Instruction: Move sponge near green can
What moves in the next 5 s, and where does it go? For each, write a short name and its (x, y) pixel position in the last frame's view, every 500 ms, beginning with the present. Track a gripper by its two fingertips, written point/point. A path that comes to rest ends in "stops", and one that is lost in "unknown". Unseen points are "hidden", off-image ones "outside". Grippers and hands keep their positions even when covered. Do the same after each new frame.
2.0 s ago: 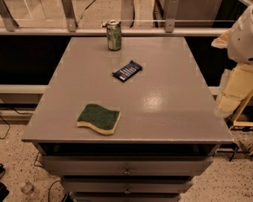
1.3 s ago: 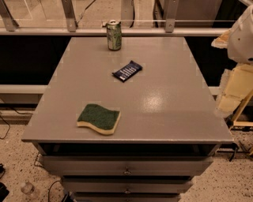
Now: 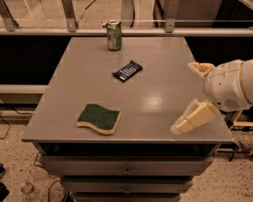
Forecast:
robot gripper: (173, 130)/(189, 65) (164, 123)/(185, 58) (152, 123)/(176, 60) (139, 128)/(165, 67) (126, 135)/(153, 76) (116, 141)/(143, 83) (109, 144)/(135, 88) (103, 144)/(127, 91) (98, 143)/(120, 95) (94, 141)/(113, 98) (94, 136)/(110, 102)

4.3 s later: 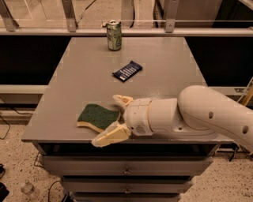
green and yellow sponge: (99, 119) (98, 118) (97, 117) (96, 117) (95, 118) (97, 103) (102, 80) (111, 62) (121, 48) (129, 38) (131, 35)
robot gripper: (94, 143)/(115, 97) (94, 138)/(111, 100) (94, 132)/(108, 104) (93, 130)/(105, 107) (92, 131)/(104, 107) (96, 116)/(105, 92) (102, 91)/(109, 69) (112, 70)/(118, 52) (121, 55)/(129, 40) (128, 44)/(138, 33) (130, 41)/(140, 30)

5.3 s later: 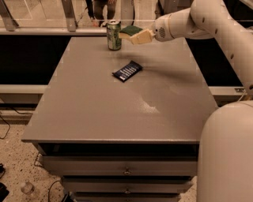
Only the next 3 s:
green and yellow sponge: (132, 34) (134, 38) (135, 42) (136, 46) (134, 46) (132, 48) (130, 50)
robot gripper: (130, 39)/(141, 30) (131, 44)/(142, 35) (133, 48)/(143, 39) (133, 51)/(143, 43) (132, 52)/(142, 43) (130, 53)/(142, 43) (127, 56)/(144, 43)

